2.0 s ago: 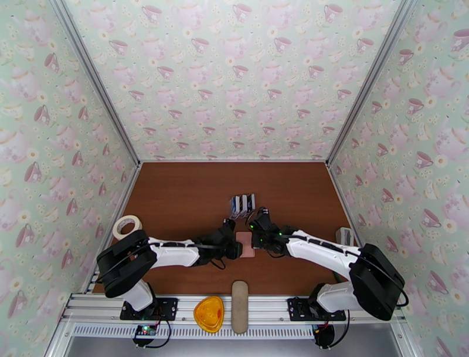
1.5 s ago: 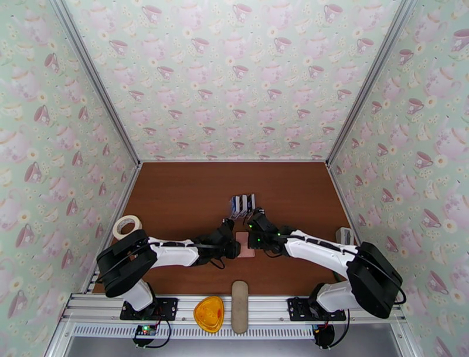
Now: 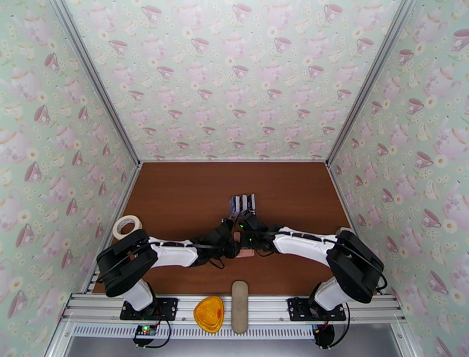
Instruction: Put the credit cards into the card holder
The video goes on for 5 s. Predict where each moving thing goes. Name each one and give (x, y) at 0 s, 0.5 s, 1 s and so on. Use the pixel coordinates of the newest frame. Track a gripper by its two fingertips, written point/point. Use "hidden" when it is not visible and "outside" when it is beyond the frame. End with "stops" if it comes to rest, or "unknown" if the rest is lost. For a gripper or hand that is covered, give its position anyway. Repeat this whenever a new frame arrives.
pink card holder: (244, 245) (244, 245) (244, 245) (243, 245) (243, 245) (243, 245) (245, 247) (239, 256) (235, 253) (234, 251) (233, 250)
left gripper: (237, 252)/(235, 247) (237, 252)/(235, 247) (237, 252)/(235, 247) (237, 251)/(235, 246) (237, 250)/(234, 245) (236, 249)/(234, 244) (235, 247)/(233, 242) (235, 245)/(232, 240) (226, 250)/(224, 245) stops
right gripper: (243, 245)/(245, 239) (242, 245)/(244, 239) (242, 245)/(244, 240) (242, 245)/(244, 240) (241, 246)/(243, 241) (240, 246)/(243, 241) (241, 248)/(243, 242) (239, 256)/(241, 251) (236, 254)/(238, 249) (237, 250)/(239, 245) (238, 247)/(240, 242)

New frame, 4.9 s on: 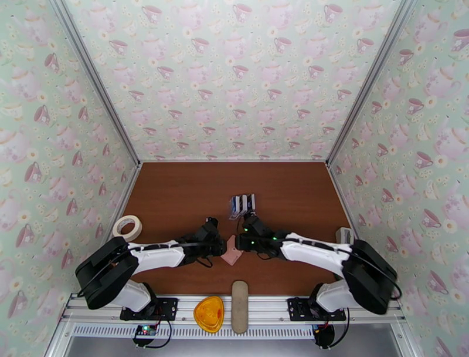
left gripper: (224, 251)/(221, 246) (224, 252)/(221, 246) (223, 252)/(221, 247) (223, 252)/(221, 247) (223, 251)/(221, 246) (216, 240)/(204, 236) (202, 225)/(180, 222) (187, 212)/(159, 212) (180, 207)/(151, 207) (176, 203)/(147, 204) (177, 203)/(148, 204)
right gripper: (238, 246)/(240, 241) (237, 250)/(239, 245) (235, 252)/(237, 247) (231, 248)/(234, 242) (229, 244)/(232, 239) (242, 233)/(253, 228) (261, 221)/(282, 218) (280, 213)/(308, 213) (287, 210)/(316, 211) (286, 208)/(316, 209) (287, 205)/(317, 207)

